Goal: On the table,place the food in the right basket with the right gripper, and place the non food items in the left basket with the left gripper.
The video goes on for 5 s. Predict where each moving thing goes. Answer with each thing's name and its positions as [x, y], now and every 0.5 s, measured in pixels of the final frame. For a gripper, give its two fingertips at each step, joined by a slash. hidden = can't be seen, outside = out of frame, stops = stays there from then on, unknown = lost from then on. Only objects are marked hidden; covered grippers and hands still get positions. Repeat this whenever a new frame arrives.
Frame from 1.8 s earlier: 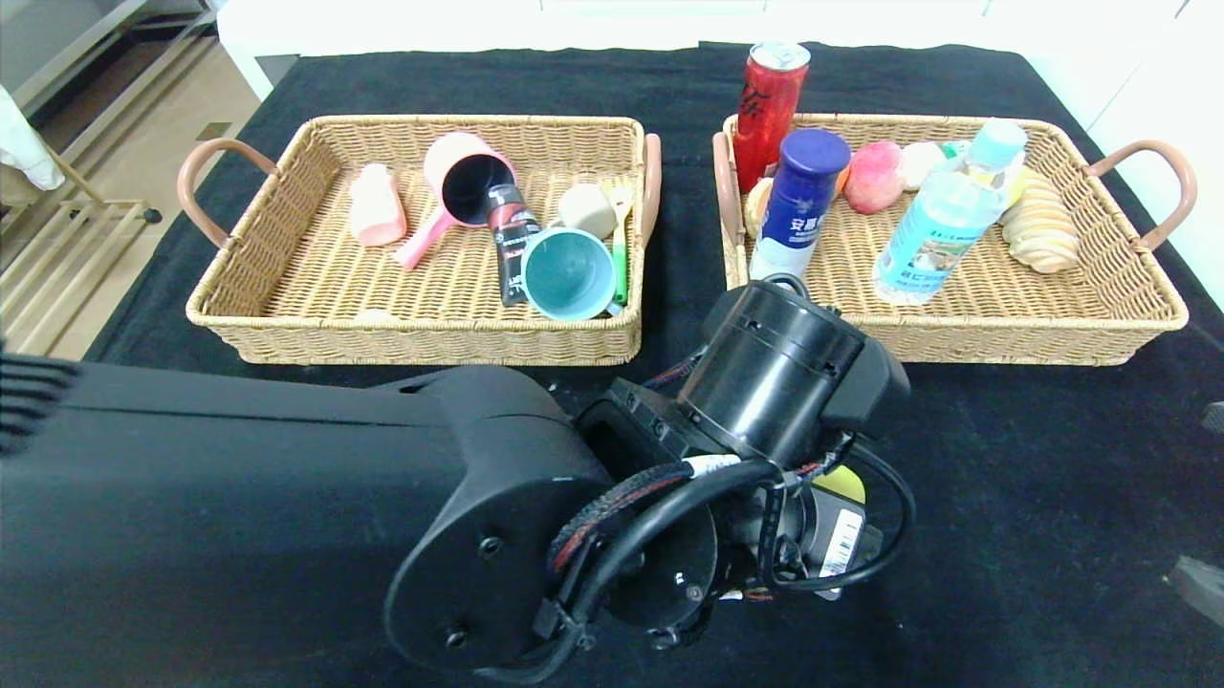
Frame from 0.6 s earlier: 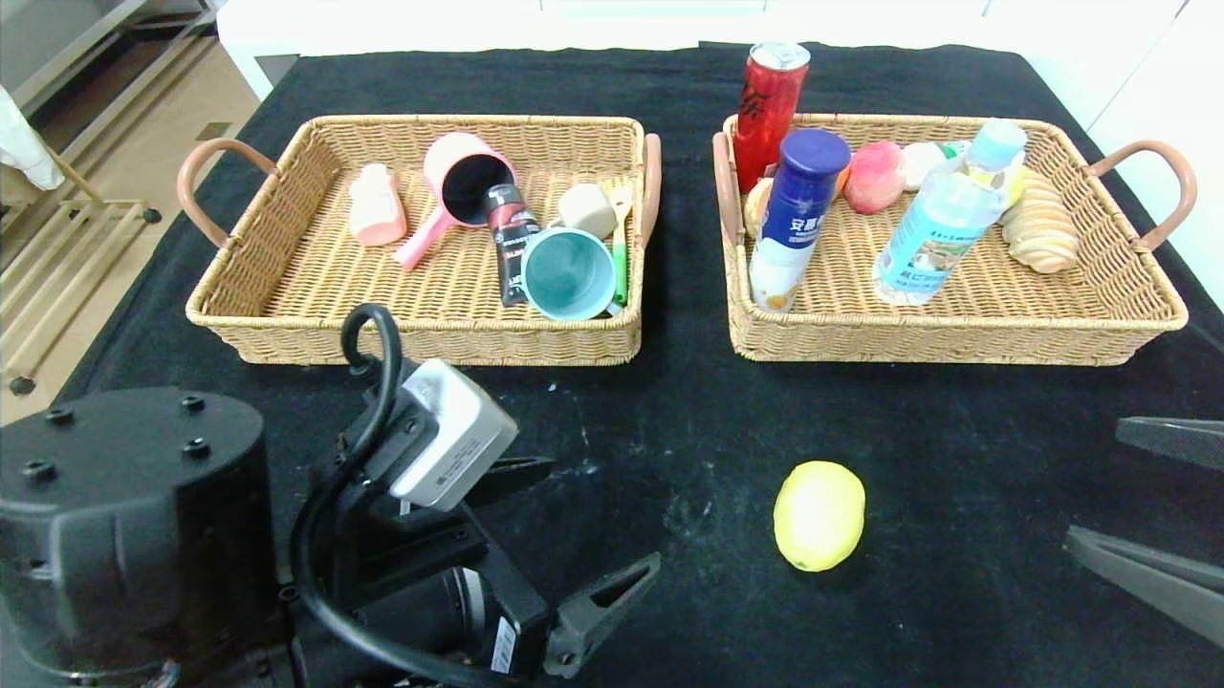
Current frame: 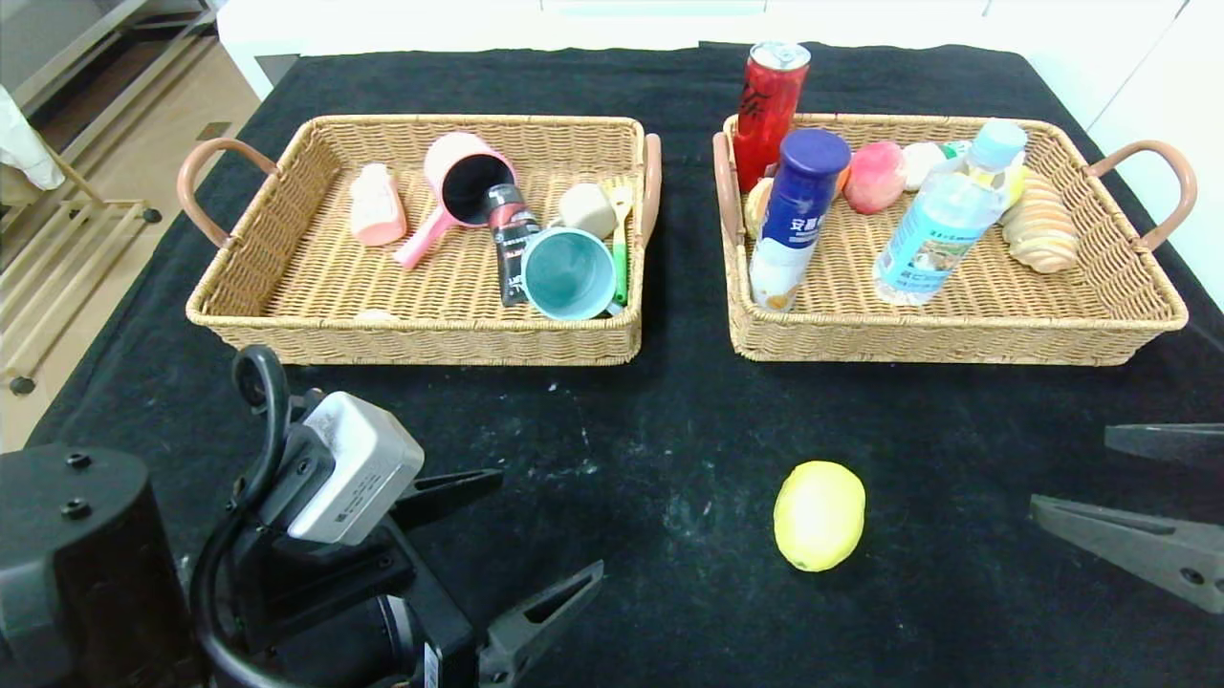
yellow lemon: [818, 514] [818, 514] [818, 514] [818, 514] [818, 514] [818, 514] [818, 515] [818, 518] [824, 517] [871, 507] [994, 466]
robot's left gripper: [501, 482]/[595, 574] [498, 480]/[593, 574] [497, 478]/[592, 572] [492, 475]/[588, 569] [472, 454]/[565, 549] [450, 433]/[544, 529] [450, 434]/[544, 531] [453, 439]/[547, 535] stops
robot's right gripper: [1042, 504]/[1114, 436] [930, 459]/[1045, 441] [825, 465]/[954, 467] [776, 486]/[901, 488] [770, 492]/[892, 494] [757, 508]/[877, 509] [768, 512]/[861, 512] [778, 513]/[851, 514] [778, 514]/[851, 514] [817, 501]/[895, 497] [933, 472]/[1015, 462]

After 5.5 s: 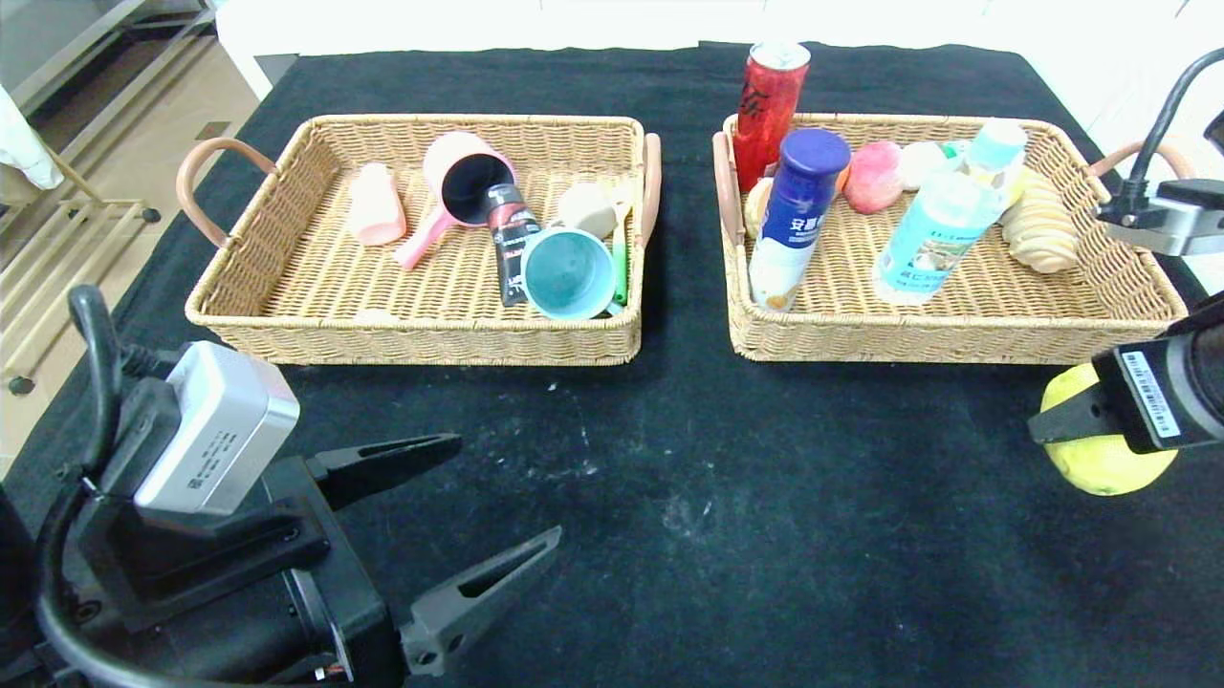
yellow lemon: [1109, 428] [1128, 325] [1089, 261] [1060, 240] [1032, 245] [1013, 253] stops
robot's left gripper: [460, 446]/[552, 542] [461, 448]/[553, 544] [461, 448]/[553, 544] [458, 444]/[551, 544] [459, 448]/[551, 549] [456, 444]/[548, 545] [448, 433]/[542, 530] [370, 384]/[470, 454] [202, 428]/[313, 494] outside outside
robot's right gripper: [1044, 428]/[1127, 417] [1071, 324]/[1151, 317] [1050, 251]/[1124, 248] [1028, 225]/[1097, 226] [1014, 237]/[1097, 239] [1003, 239]/[1103, 239] [1035, 235]/[1153, 227] [1161, 270]/outside outside outside outside

